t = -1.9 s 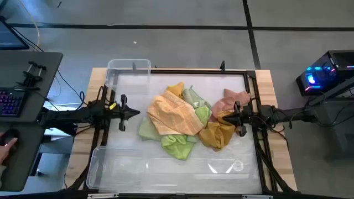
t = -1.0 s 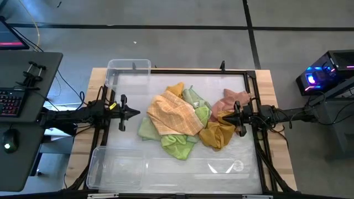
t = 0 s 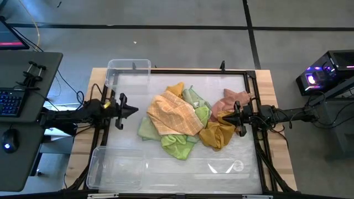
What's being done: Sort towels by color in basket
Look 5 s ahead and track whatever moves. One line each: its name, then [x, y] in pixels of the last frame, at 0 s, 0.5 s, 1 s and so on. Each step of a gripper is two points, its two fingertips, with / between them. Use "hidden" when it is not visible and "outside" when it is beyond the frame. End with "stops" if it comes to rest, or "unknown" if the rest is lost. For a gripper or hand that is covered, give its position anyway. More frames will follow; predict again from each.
peach checked towel: [173, 115] [173, 115] [173, 115] [173, 115] [174, 114] [173, 106] [156, 67] [132, 50] [132, 56] [133, 52] [134, 53]
robot's left gripper: [138, 110]/[138, 110] [144, 112]/[144, 113] [167, 105]/[168, 113] [180, 113]/[179, 120] [177, 113]/[177, 115] [176, 101]/[176, 101] [140, 51]/[140, 51] [123, 29]/[123, 29] [123, 31]/[123, 31] [125, 29]/[125, 29] [127, 29]/[127, 29]

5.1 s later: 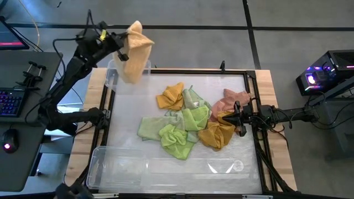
peach checked towel: [134, 53] [131, 67] [132, 75] [132, 75] [131, 76] [129, 78] [129, 77] [130, 77] hidden [131, 77] [131, 77]
robot's left gripper: [128, 33]/[128, 33] [125, 54]/[125, 54] [128, 67]/[130, 69] [119, 62]/[122, 65] [130, 75]/[131, 75] [130, 75]/[130, 75] [120, 75]/[120, 75] [133, 74]/[133, 74] [156, 85]/[156, 85] [170, 127]/[170, 127] [172, 140]/[171, 146]

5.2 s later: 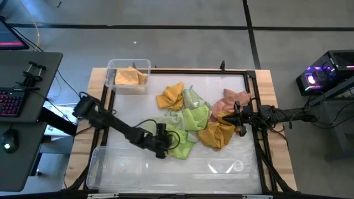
lime green towel: [176, 142] [177, 139] [162, 148] [136, 169] [126, 168] [125, 169] stops
golden yellow towel: [171, 97] [171, 97] [171, 97] [171, 97] [171, 97] [171, 97] [171, 97] [171, 97] [171, 97] [171, 98] [165, 92]
robot's left gripper: [172, 136]/[172, 143] [179, 137]/[179, 138] [157, 146]/[157, 146] [129, 170]/[128, 170] [123, 158]/[123, 159] [130, 163]/[130, 163] [127, 154]/[129, 158] [151, 124]/[153, 129] [178, 102]/[180, 106] [174, 91]/[178, 96] [175, 97]/[176, 98]

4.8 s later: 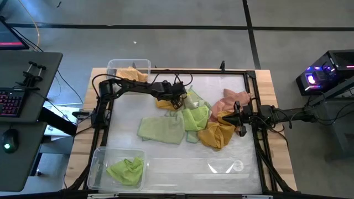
golden yellow towel: [170, 99] [159, 81] [147, 63] [138, 63] [133, 73] [132, 78] stops
robot's left gripper: [173, 93]/[176, 98] [178, 97]/[178, 97] [156, 67]/[156, 68] [130, 60]/[130, 60] [133, 73]/[136, 77] [128, 74]/[131, 76] [128, 71]/[128, 72] [141, 74]/[141, 74] [160, 115]/[160, 115] [169, 140]/[169, 141] [177, 146]/[177, 153]

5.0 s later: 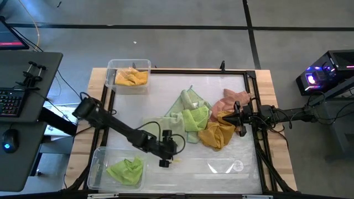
pale green towel: [162, 129] [163, 129] [163, 129] [170, 129] [173, 149] [145, 169] [131, 168] [125, 168] stops
robot's left gripper: [177, 146]/[177, 153] [179, 142]/[179, 150] [167, 126]/[170, 133] [171, 131]/[171, 132] [178, 146]/[178, 146] [141, 167]/[141, 167] [120, 167]/[120, 167] [125, 172]/[126, 173] [120, 166]/[123, 172] [134, 154]/[135, 157] [135, 163]/[135, 163]

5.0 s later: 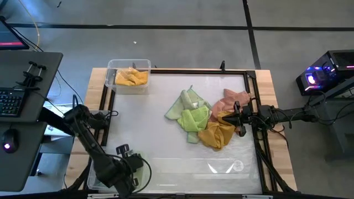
robot's left gripper: [135, 163]/[135, 163] [136, 169]/[136, 169] [133, 165]/[133, 165] [150, 140]/[150, 140] [143, 148]/[143, 148] [133, 162]/[133, 162] [129, 166]/[129, 166] [129, 159]/[129, 159] [122, 166]/[122, 166] [147, 146]/[147, 146] [175, 138]/[175, 138]

